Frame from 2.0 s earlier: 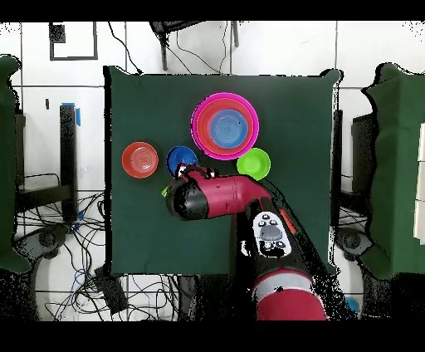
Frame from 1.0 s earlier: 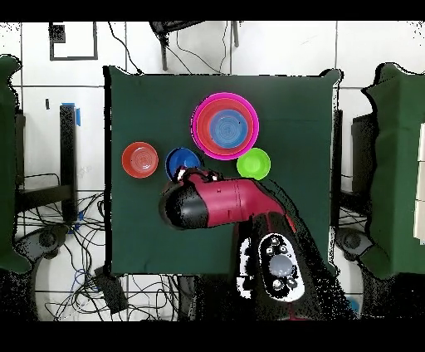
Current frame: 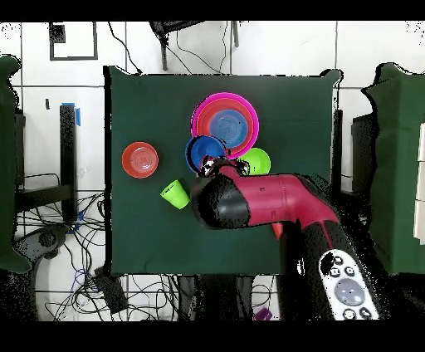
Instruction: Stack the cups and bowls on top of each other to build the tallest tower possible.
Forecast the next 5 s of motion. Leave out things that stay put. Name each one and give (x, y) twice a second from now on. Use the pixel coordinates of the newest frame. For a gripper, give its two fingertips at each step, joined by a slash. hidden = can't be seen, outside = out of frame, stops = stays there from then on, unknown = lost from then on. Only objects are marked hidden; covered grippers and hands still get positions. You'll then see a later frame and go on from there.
dark blue bowl: (205, 155) (224, 155) (222, 157) (217, 154) (206, 140) (204, 121) (204, 114) (206, 110) (211, 104) (220, 103) (222, 104)
gripper: (225, 157)/(225, 157) (244, 153)/(244, 153) (242, 154)/(242, 154) (235, 150)/(235, 150) (226, 134)/(226, 134) (223, 115)/(223, 115) (223, 108)/(223, 108) (226, 104)/(226, 104) (231, 99)/(231, 99) (241, 98)/(241, 98) (241, 99)/(241, 99)

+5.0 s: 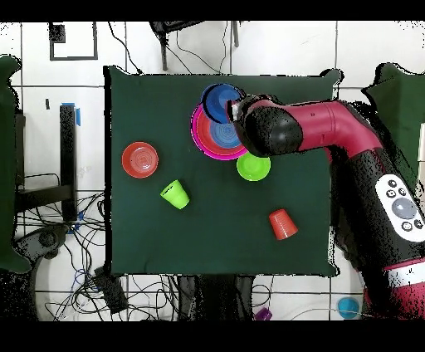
dark blue bowl: (222, 104) (217, 102) (204, 110) (206, 111) (223, 112) (231, 112) (229, 111) (225, 114) (226, 115) (231, 120) (231, 123)
gripper: (241, 99)/(241, 99) (236, 97)/(236, 97) (222, 104)/(222, 104) (226, 106)/(226, 106) (243, 108)/(243, 108) (247, 109)/(247, 109) (247, 107)/(247, 107) (241, 111)/(241, 111) (242, 112)/(242, 112) (242, 114)/(249, 113) (238, 113)/(251, 112)

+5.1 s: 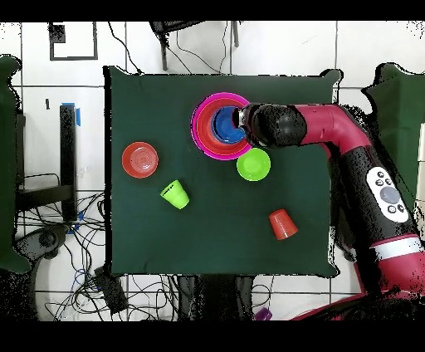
gripper: (237, 112)/(250, 111) (235, 112)/(247, 111) (236, 119)/(251, 116) (213, 127)/(229, 122) (205, 133)/(221, 128) (206, 143)/(222, 141) (197, 151)/(212, 150) (176, 168)/(191, 166) (162, 177)/(176, 177) (173, 185)/(186, 187) (179, 183)/(192, 185)

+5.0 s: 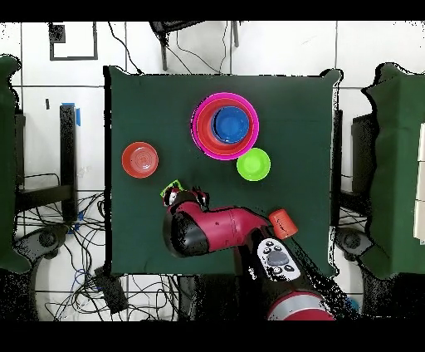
gripper: (179, 183)/(192, 185) (171, 185)/(184, 188) (154, 193)/(167, 195) (158, 197)/(170, 199) (170, 198)/(183, 200) (173, 192)/(186, 195) (174, 187)/(187, 190) (169, 185)/(182, 187) (160, 187)/(173, 189) (161, 187)/(174, 189) (170, 186)/(180, 188)

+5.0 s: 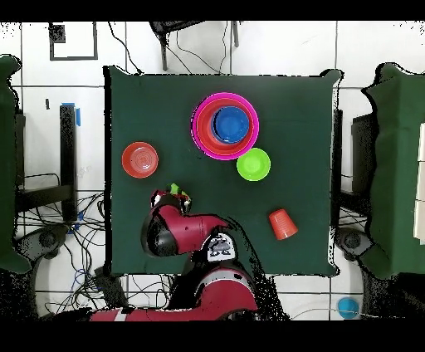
gripper: (170, 186)/(179, 188) (175, 186)/(175, 186) (176, 185)/(176, 185) (171, 181)/(181, 183) (171, 179)/(183, 181) (176, 181)/(189, 184) (182, 184)/(194, 187) (189, 183)/(201, 187) (186, 183)/(199, 186) (182, 181)/(194, 185) (175, 180)/(187, 183)

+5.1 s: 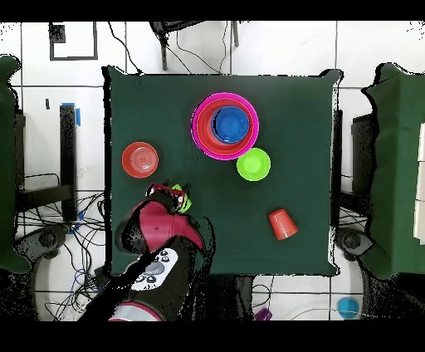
gripper: (173, 179)/(185, 183) (164, 177)/(176, 181) (168, 177)/(180, 181) (177, 177)/(189, 180) (189, 168)/(201, 173) (195, 167)/(207, 172) (189, 167)/(200, 172) (183, 168)/(195, 172) (176, 168)/(188, 172) (165, 170)/(177, 174) (167, 172)/(179, 176)

